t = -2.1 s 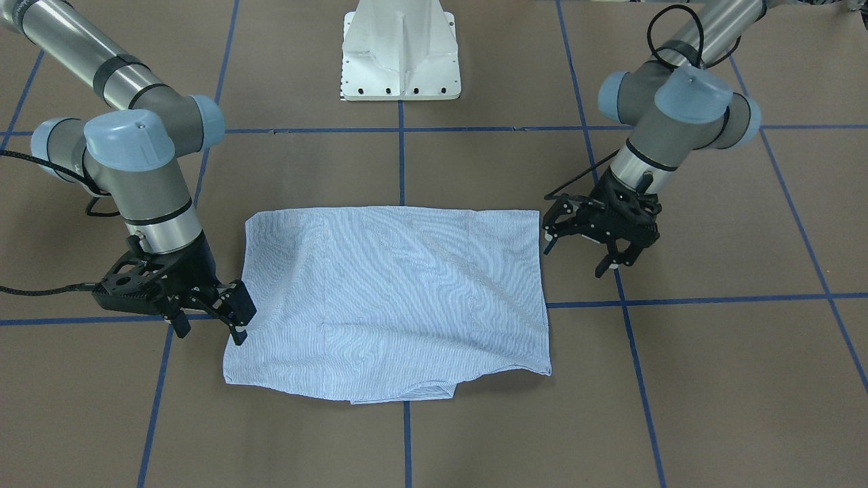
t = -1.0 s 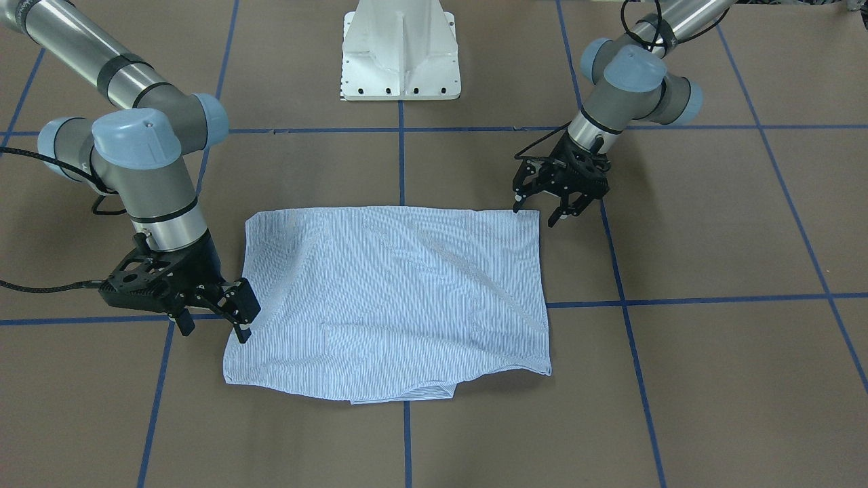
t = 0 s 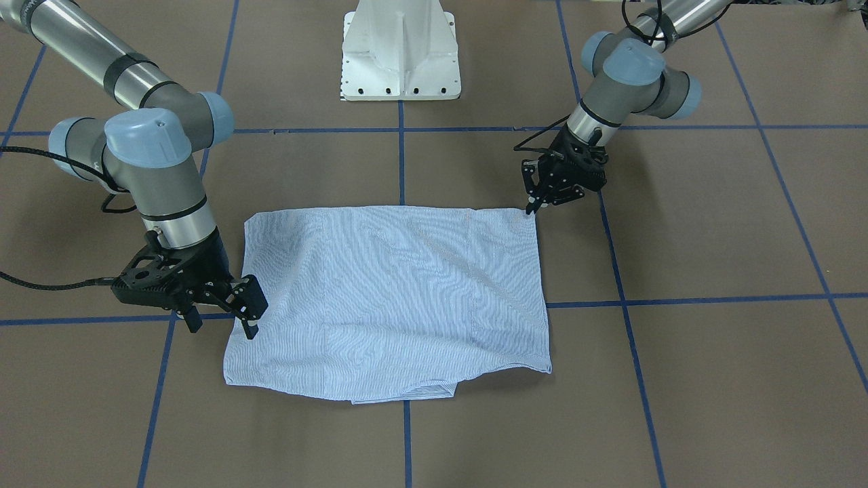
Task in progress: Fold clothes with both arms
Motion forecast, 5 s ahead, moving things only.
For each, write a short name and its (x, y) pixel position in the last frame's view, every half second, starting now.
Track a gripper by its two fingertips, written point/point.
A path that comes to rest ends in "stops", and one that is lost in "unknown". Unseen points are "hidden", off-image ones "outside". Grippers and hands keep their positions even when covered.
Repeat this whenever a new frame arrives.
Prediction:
light blue striped garment: (389, 301) (437, 311) (484, 321) (494, 331) (495, 342) stops
robot's left gripper: (528, 214)/(528, 214) (581, 246)/(581, 246) (658, 347)/(658, 347) (652, 422)/(652, 422) (653, 435)/(636, 431) (677, 408)/(619, 388) stops
robot's right gripper: (252, 336)/(200, 331) (259, 333)/(207, 328) (281, 319)/(229, 316) (323, 286)/(273, 286) (338, 268)/(289, 268) (369, 242)/(326, 231) (399, 239)/(363, 222) (408, 244)/(374, 225) (408, 248)/(377, 230) (405, 248)/(382, 235) (410, 251)/(387, 238)

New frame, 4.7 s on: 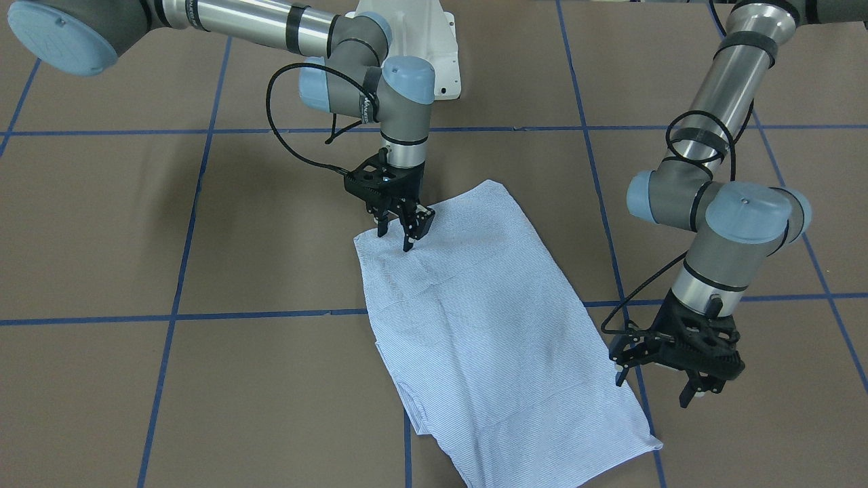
robot's left gripper: (679, 404)/(620, 384) (679, 403)/(620, 384) (678, 403)/(619, 383) (669, 400)/(610, 380) (610, 319)/(560, 302) (574, 218)/(533, 203) (539, 193)/(506, 188) (509, 200)/(486, 198) (511, 201)/(486, 200) (510, 195)/(483, 194) (504, 194)/(482, 193)
robot's right gripper: (407, 250)/(384, 236) (411, 251)/(389, 237) (404, 246)/(399, 243) stops

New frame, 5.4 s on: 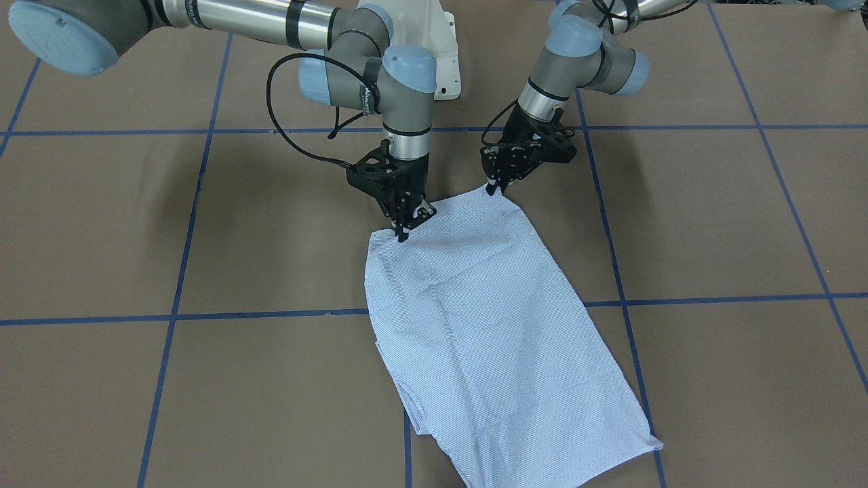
light blue striped garment: (496, 343) (461, 289) (425, 235) (389, 181) (391, 197) (393, 215) (393, 226) (393, 236) (391, 240) (389, 249) (387, 259)
robot's left gripper: (496, 195)/(488, 195) (474, 178)/(473, 178) (449, 132)/(449, 132) (456, 75)/(456, 75) (452, 99)/(452, 99) (440, 142)/(440, 141) (450, 221)/(449, 220) (465, 263)/(464, 263) (473, 272)/(473, 272) (483, 276)/(470, 274) (534, 276)/(486, 261)
robot's right gripper: (402, 240)/(402, 240) (382, 224)/(382, 224) (357, 142)/(356, 142) (333, 56)/(333, 56) (341, 91)/(340, 91) (349, 156)/(349, 156) (354, 208)/(353, 208) (363, 252)/(363, 252) (356, 269)/(356, 269) (360, 276)/(358, 276) (405, 258)/(368, 250)

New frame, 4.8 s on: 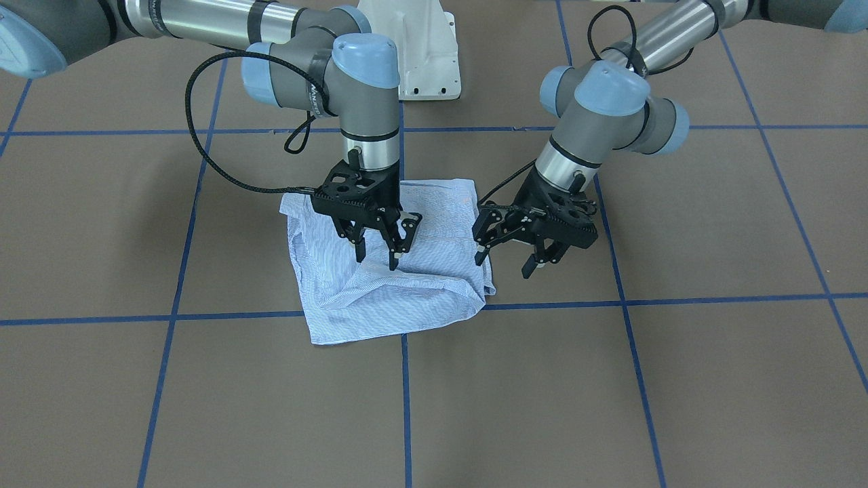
robot's left gripper: (516, 277)/(478, 266) (541, 277)/(492, 261) (542, 276)/(494, 260) (542, 276)/(494, 260) (543, 270)/(494, 253) (574, 216)/(525, 198) (664, 170)/(606, 149) (812, 167)/(743, 146) outside/(837, 135) outside outside/(865, 132)
robot's right gripper: (389, 268)/(365, 263) (416, 250)/(369, 241) (410, 283)/(362, 277) (387, 321)/(336, 314) (396, 331)/(343, 325) (360, 311)/(304, 303) (186, 246)/(115, 247) outside outside outside outside

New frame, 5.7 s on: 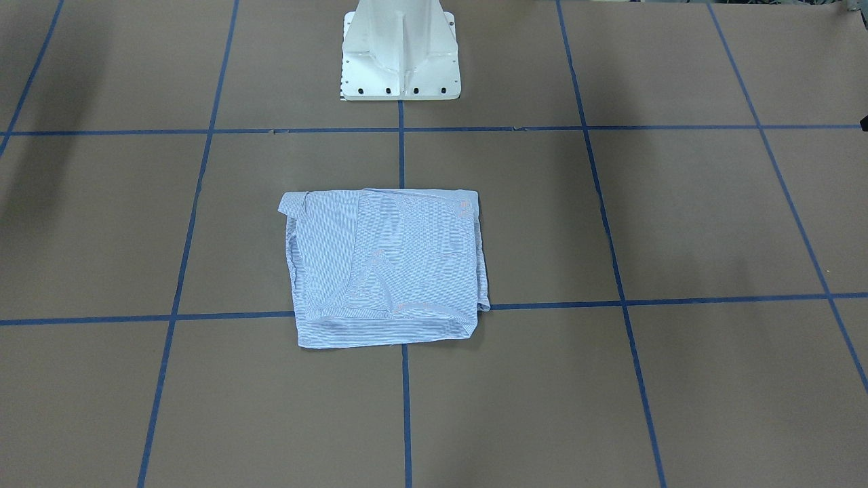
robot's left gripper: outside/(864, 129) outside outside stops

